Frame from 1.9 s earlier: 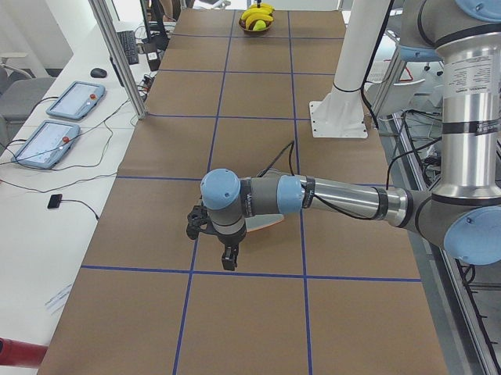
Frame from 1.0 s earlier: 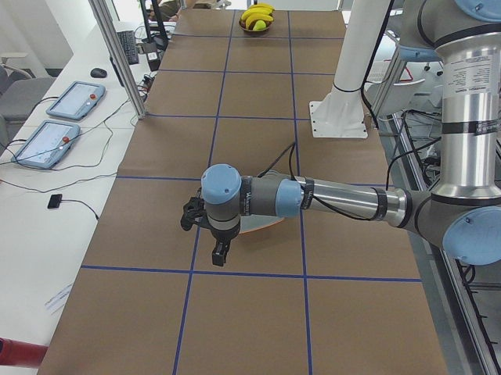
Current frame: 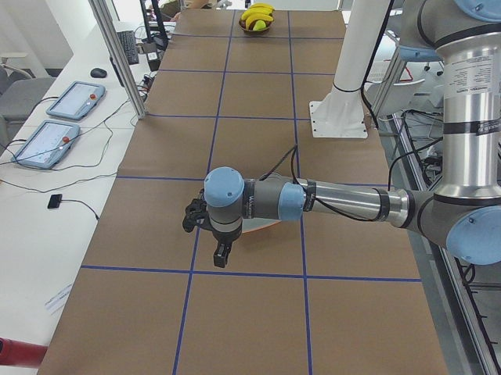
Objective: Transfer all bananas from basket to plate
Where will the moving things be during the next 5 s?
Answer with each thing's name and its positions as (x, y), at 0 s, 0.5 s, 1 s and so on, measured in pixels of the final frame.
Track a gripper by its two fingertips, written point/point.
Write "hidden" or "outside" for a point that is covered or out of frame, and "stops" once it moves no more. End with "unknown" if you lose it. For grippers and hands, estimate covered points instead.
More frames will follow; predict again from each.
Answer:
large yellow banana: (257, 11) (257, 11) (257, 11) (257, 9) (256, 8) (250, 5) (241, 3) (230, 2) (221, 8) (219, 17) (223, 24)
robot's left gripper: (224, 262)/(233, 234) (225, 262)/(234, 235) (225, 263)/(234, 236) (226, 264)/(235, 237) (227, 265)/(236, 238) (228, 266)/(236, 238) (221, 261)/(232, 234) (188, 233)/(207, 212) (176, 189)/(193, 170) (187, 138)/(200, 119) (214, 96)/(224, 77)
robot's right gripper: (248, 9)/(244, 2) (247, 13)/(244, 6) (250, 17)/(247, 11) (250, 18)/(249, 15) (248, 17)/(246, 14) (244, 12)/(243, 9) (235, 2)/outside outside (212, 7)/(214, 5) (209, 16)/(212, 15) (214, 20)/(217, 20)

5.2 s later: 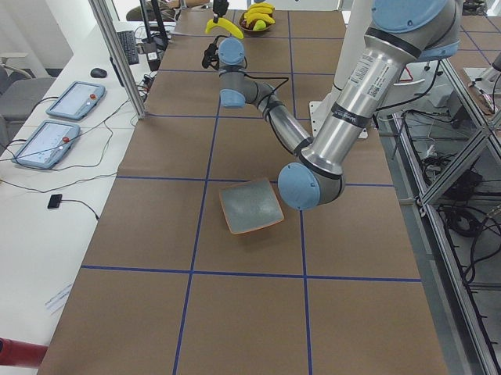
large yellow banana: (225, 27) (231, 38) (238, 49) (244, 53) (247, 57) (247, 77) (244, 106) (241, 136) (244, 161) (250, 185) (253, 200)
robot's left gripper: (227, 88)/(237, 68) (248, 76)/(257, 57) (255, 69)/(264, 50) (256, 67)/(265, 49) (259, 62)/(263, 54) (259, 69)/(262, 61) (258, 94)/(261, 86) (256, 135)/(259, 127) (255, 173)/(259, 165) (261, 192)/(265, 185) (260, 196)/(267, 186)
robot's right gripper: (216, 24)/(219, 24) (222, 35)/(225, 37) (232, 47)/(234, 49) (238, 50)/(240, 52) (240, 50)/(241, 52) (235, 41)/(238, 46) (225, 43)/(230, 44) (221, 40)/(225, 35) (227, 24)/(228, 18) (235, 13)/(233, 6) (243, 9)/(241, 3)

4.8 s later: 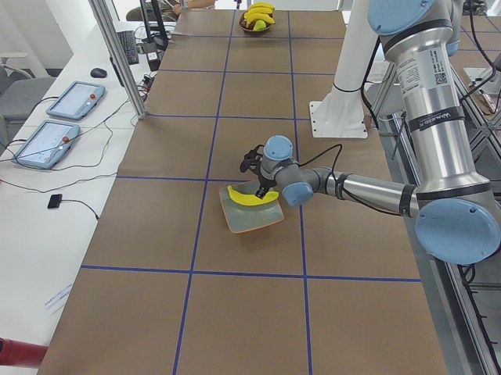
darker yellow banana: (259, 18) (259, 18) (259, 18) (259, 18) (259, 18) (259, 18) (258, 17) (256, 13) (251, 8) (240, 3) (234, 8)
robot's left gripper: (261, 196)/(266, 188) (256, 194)/(269, 177) (254, 188)/(267, 170) (253, 186)/(267, 169) (253, 186)/(266, 168) (253, 186)/(266, 168) (253, 186)/(266, 169) (253, 185)/(266, 168) (251, 183)/(264, 166) (240, 165)/(253, 148) (229, 128)/(240, 110)
robot's right gripper: (239, 10)/(237, 3) (247, 11)/(245, 4) (251, 16)/(249, 11) (253, 19)/(252, 14) (254, 19)/(253, 16) (256, 20)/(254, 17) (255, 20)/(254, 18) (253, 18)/(252, 15) (245, 8)/(245, 6) outside (224, 1)/(226, 0)

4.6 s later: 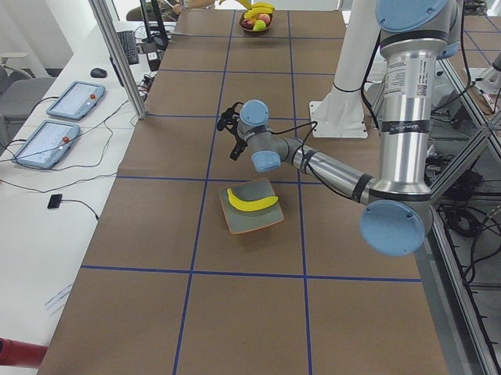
darker yellow banana: (237, 2) (232, 10) (228, 19) (227, 29) (231, 40) (234, 48) (236, 50) (238, 51) (241, 51) (241, 71) (241, 96)
robot's left gripper: (236, 156)/(248, 139) (231, 114)/(241, 96) (241, 83)/(249, 63) (246, 75)/(255, 56) (252, 71)/(260, 51) (255, 67)/(263, 47) (255, 66)/(263, 48) (259, 62)/(265, 50) (262, 58)/(264, 50) (262, 71)/(264, 63) (261, 108)/(264, 101)
robot's right gripper: outside (222, 3)/(224, 2) (218, 13)/(222, 14) (222, 29)/(225, 30) (227, 42)/(230, 42) (230, 47)/(233, 48) (233, 49)/(236, 50) (234, 49)/(236, 50) (232, 47)/(237, 48) (232, 38)/(236, 39) (226, 34)/(230, 32)

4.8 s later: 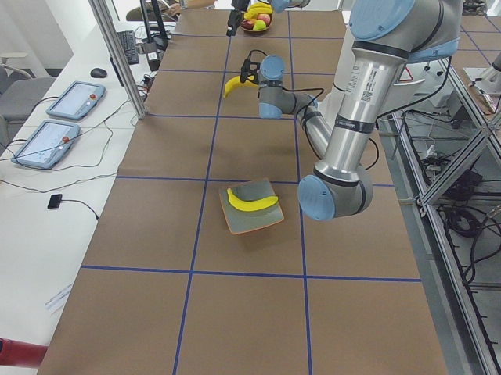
darker yellow banana: (240, 83) (243, 113) (246, 143) (248, 173) (251, 186) (253, 199) stops
robot's left gripper: (261, 91)/(264, 83) (263, 131)/(266, 124) (263, 164)/(267, 157) (267, 188)/(272, 182) (265, 198)/(273, 189) (255, 184)/(269, 169) (245, 167)/(260, 151) (244, 164)/(259, 148) stops
robot's right gripper: (229, 37)/(233, 36) (224, 29)/(227, 25) (222, 17)/(223, 11) (223, 7)/(222, 1) (225, 3)/outside outside (240, 2)/outside (250, 6)/(247, 1) (253, 10)/(251, 7) (255, 12)/(253, 8) (256, 15)/(254, 11)

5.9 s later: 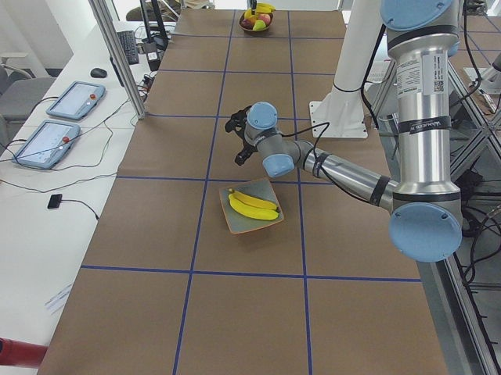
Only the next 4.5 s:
curved yellow banana: (258, 11) (250, 5) (242, 1) (234, 10) (226, 21) (219, 33) (230, 44) (240, 56) (243, 58) (246, 60)
robot's left gripper: (242, 161)/(257, 146) (242, 162)/(257, 146) (236, 149)/(250, 132) (235, 114)/(246, 96) (245, 83)/(254, 64) (253, 69)/(261, 50) (255, 67)/(263, 48) (256, 67)/(264, 48) (258, 63)/(263, 52) (259, 63)/(262, 55)
robot's right gripper: (255, 15)/(254, 13) (248, 10)/(247, 7) (240, 2)/outside (228, 6)/(230, 4) (216, 17)/(220, 16) (216, 35)/(221, 35) (229, 49)/(233, 49) (240, 57)/(243, 58) (243, 55)/(246, 56) (243, 48)/(248, 51)

